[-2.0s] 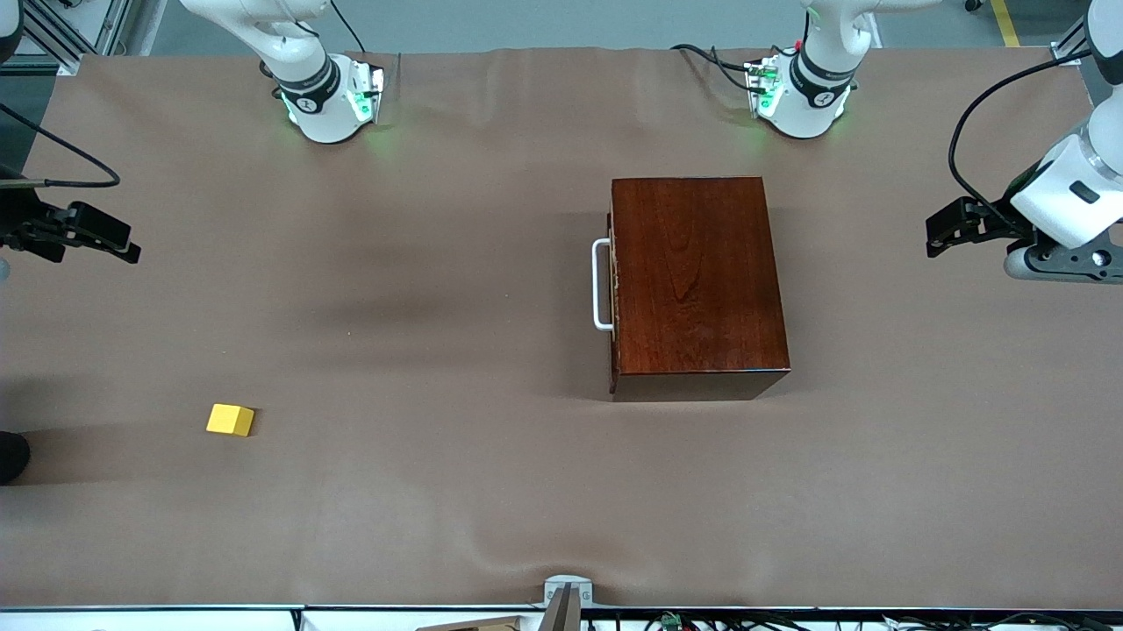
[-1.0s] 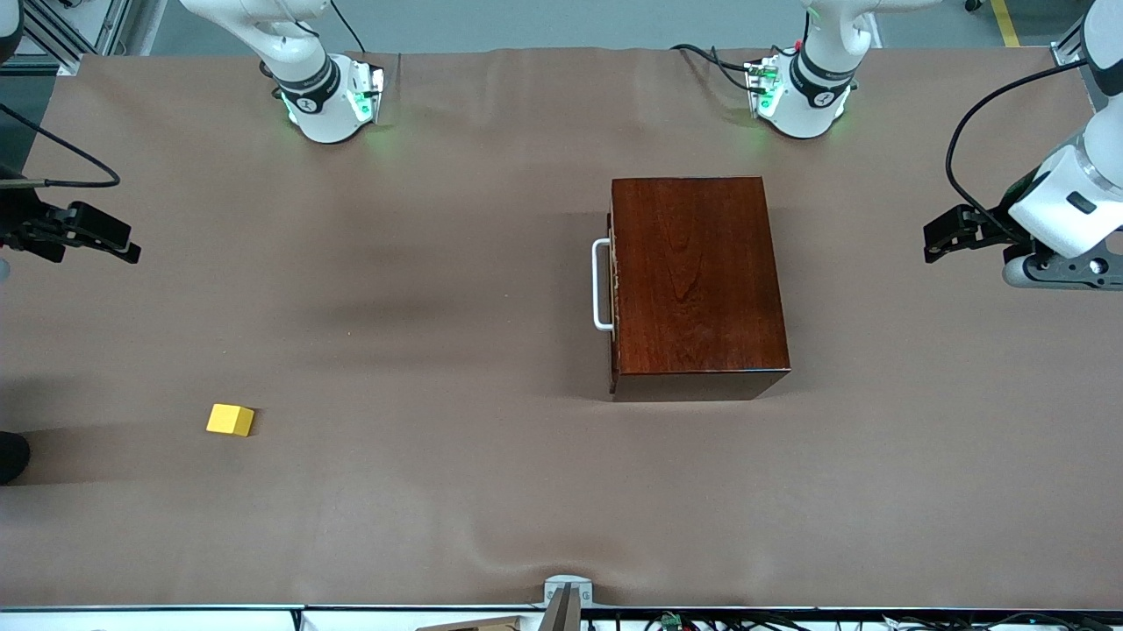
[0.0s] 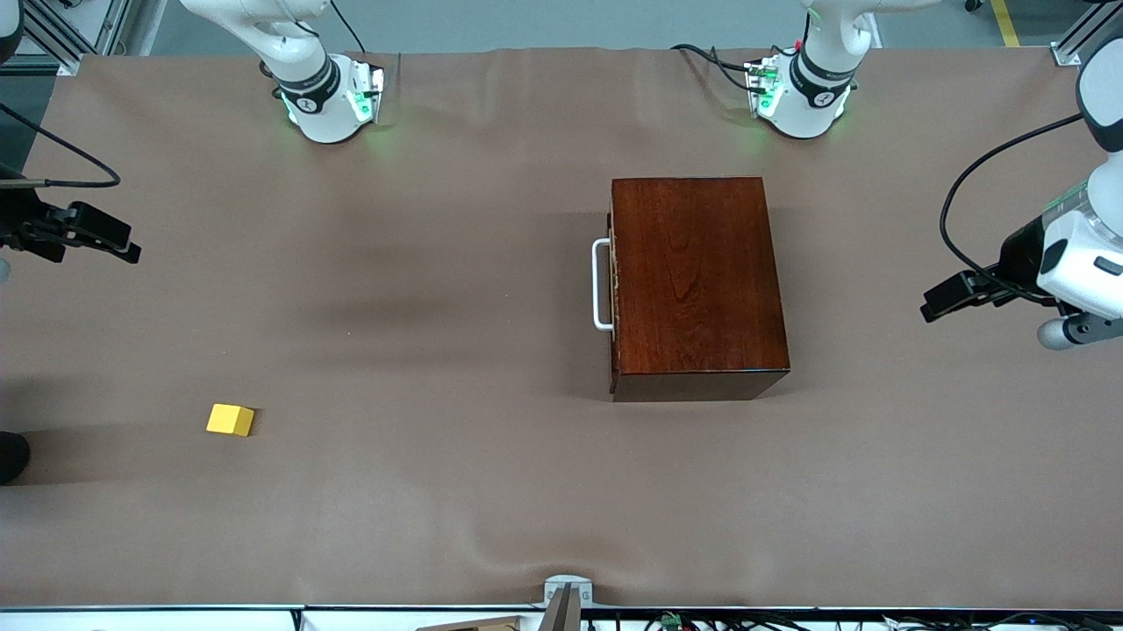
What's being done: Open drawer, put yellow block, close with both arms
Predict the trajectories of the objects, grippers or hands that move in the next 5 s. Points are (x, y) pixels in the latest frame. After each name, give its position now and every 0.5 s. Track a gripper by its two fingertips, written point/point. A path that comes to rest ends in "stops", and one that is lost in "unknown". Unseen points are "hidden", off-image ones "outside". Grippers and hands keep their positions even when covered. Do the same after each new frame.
robot's left gripper: (928, 316)/(991, 301) (871, 325)/(925, 298) (793, 321)/(852, 297) (704, 333)/(760, 306) (644, 324)/(700, 302) (592, 327)/(648, 310) (565, 324)/(621, 309) (551, 316)/(606, 306) (547, 316)/(600, 307) (542, 312)/(595, 304) (537, 302)/(591, 292)

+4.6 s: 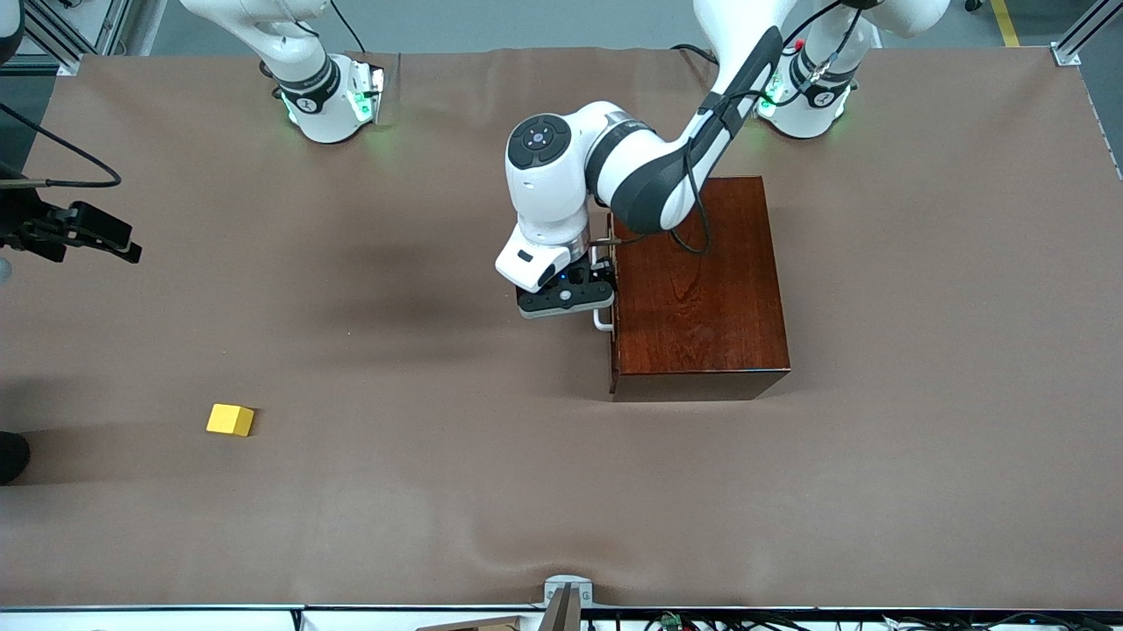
robot's left gripper: (542, 311)/(595, 303) (540, 300)/(595, 290) (544, 279)/(601, 275) (538, 274)/(592, 272) (546, 280)/(597, 276) (546, 280)/(596, 275) (546, 285)/(595, 279) (546, 286)/(595, 280) (549, 288)/(598, 282) (547, 284)/(594, 279) (539, 289)/(587, 282)

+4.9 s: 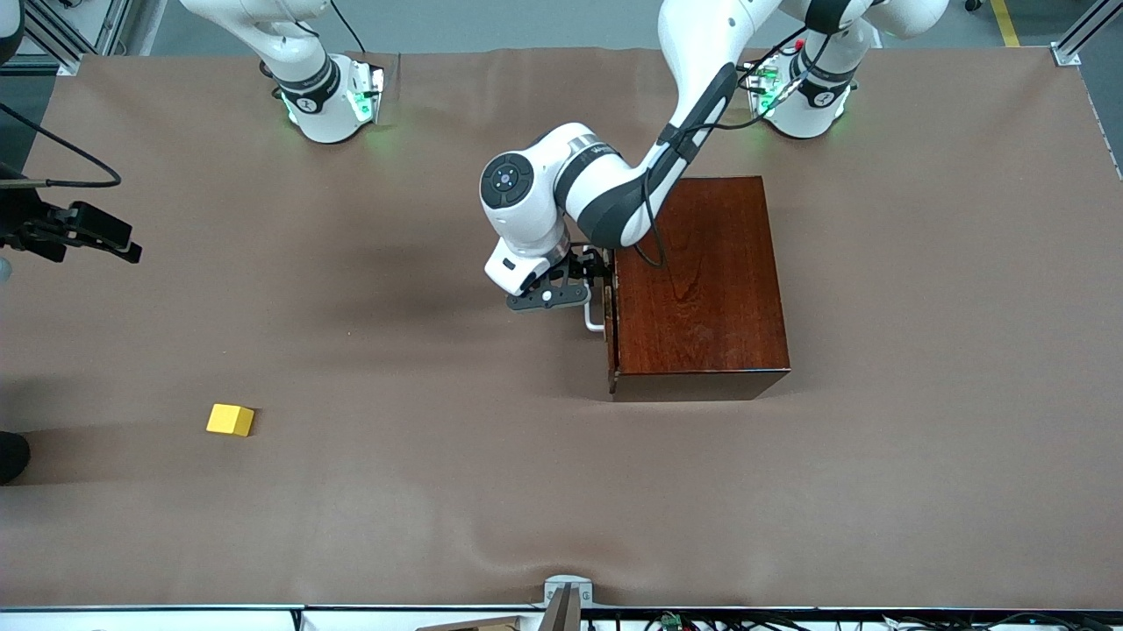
wooden drawer with white handle: (677, 286) (666, 286) (655, 286) (645, 286) (637, 286) (635, 287) (626, 287) (609, 286) (601, 286) stops
robot's left gripper: (540, 288)/(588, 282) (529, 293)/(577, 286) (519, 297)/(567, 289) (509, 296)/(558, 287) (500, 297)/(549, 289) (496, 301)/(544, 292) (492, 300)/(541, 292) (471, 295)/(520, 289) (459, 293)/(509, 289) (453, 296)/(504, 290) (464, 319)/(514, 305)

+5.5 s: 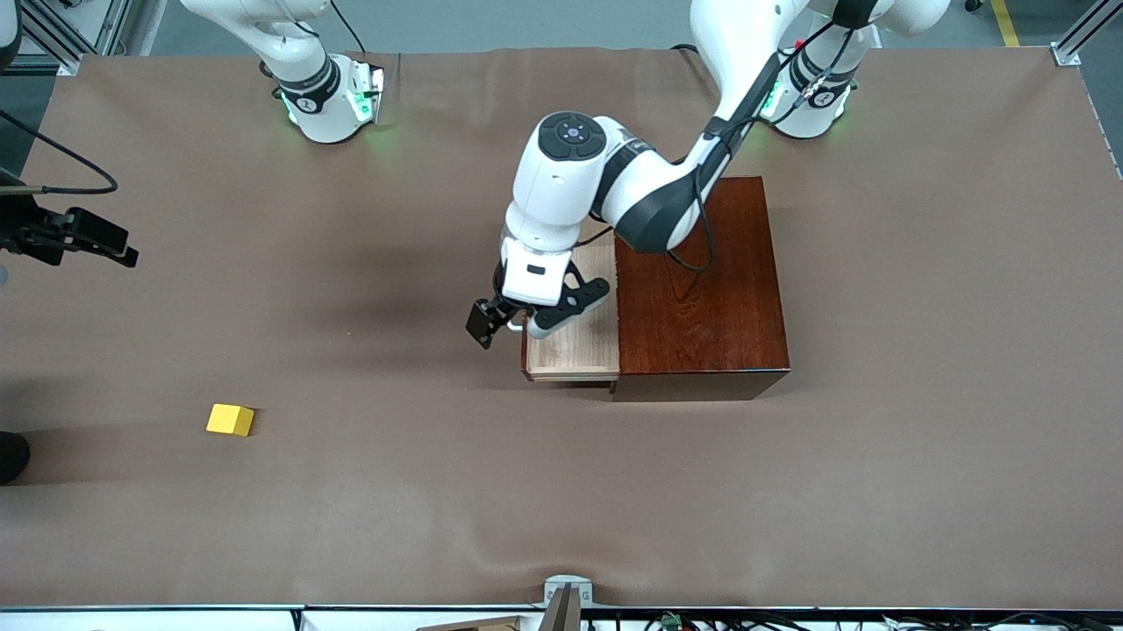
yellow block: (230, 421) (230, 421) (230, 421) (230, 421) (230, 421) (230, 421) (222, 414) (166, 370) (171, 334) (326, 320) (490, 310)
robot's left gripper: (483, 344)/(527, 319) (522, 381)/(561, 348) (538, 392)/(576, 358) (571, 394)/(614, 363) (649, 398)/(696, 371) (778, 410)/(828, 391) (817, 398)/(874, 392) (876, 427)/(937, 430) (892, 407)/(954, 414) (899, 333)/(963, 340) (901, 263)/(967, 266)
robot's right gripper: (63, 258)/(132, 260) (45, 292)/(113, 290) (68, 337)/(131, 333) (130, 391)/(185, 388) (186, 426)/(234, 423) (201, 424)/(247, 421) (217, 424)/(245, 422) (180, 414)/(210, 412) (116, 326)/(152, 322) (289, 318)/(325, 318) (466, 306)/(501, 306)

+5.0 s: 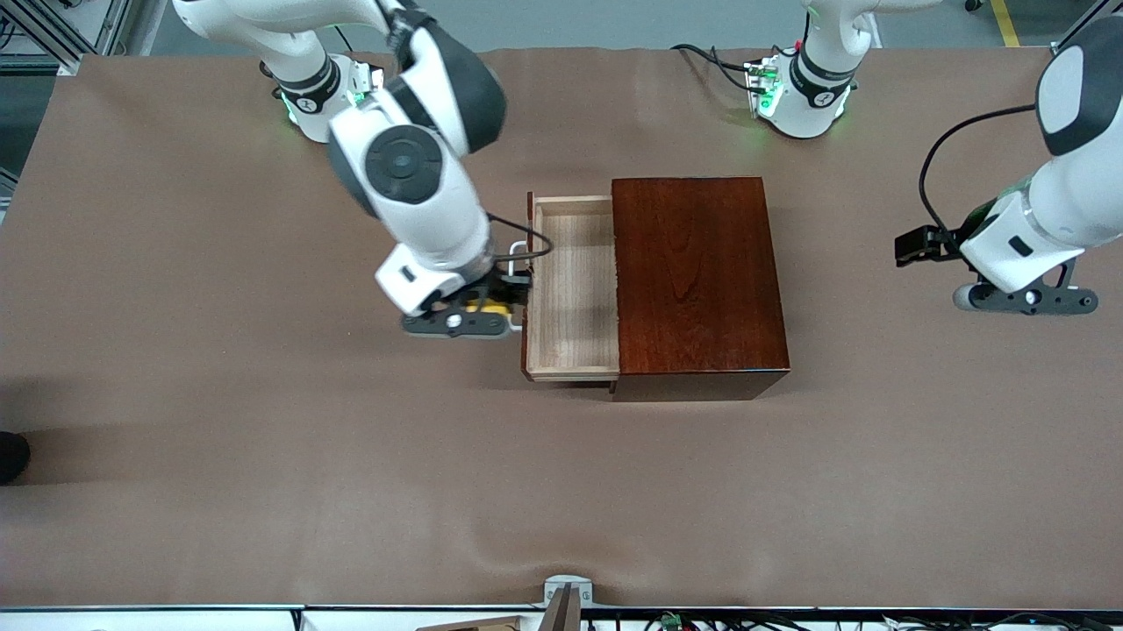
yellow block: (490, 310) (555, 307) (565, 324) stops
robot's left gripper: (901, 263)/(967, 266) (897, 252)/(962, 255) (892, 269)/(956, 268) (919, 269)/(989, 267) (914, 267)/(983, 266) (908, 267)/(975, 262) (903, 269)/(970, 263) (893, 273)/(958, 261) (866, 278)/(926, 259) (821, 286)/(877, 260) (747, 287)/(796, 252)
robot's right gripper: (466, 306)/(501, 306) (538, 309)/(571, 309) (549, 328)/(580, 329) (555, 324)/(587, 326) (540, 307)/(593, 312) (462, 274)/(525, 281) (243, 270)/(312, 269) (78, 260)/(150, 257) (56, 256)/(128, 254) stops

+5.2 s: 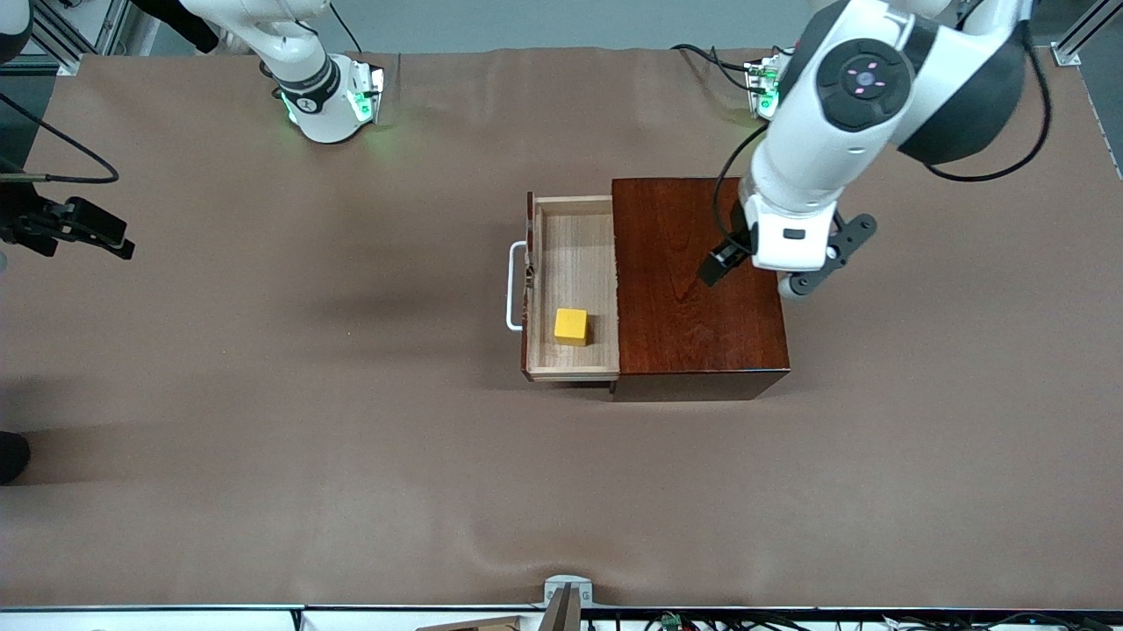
robot's left gripper: (712, 278)/(756, 238) (657, 289)/(687, 240) (605, 303)/(624, 251) (567, 313)/(575, 263) (515, 311)/(520, 265) (489, 308)/(497, 265) (490, 312)/(498, 269) (493, 314)/(501, 271) (493, 314)/(502, 272) (491, 308)/(499, 266) (503, 296)/(510, 251)

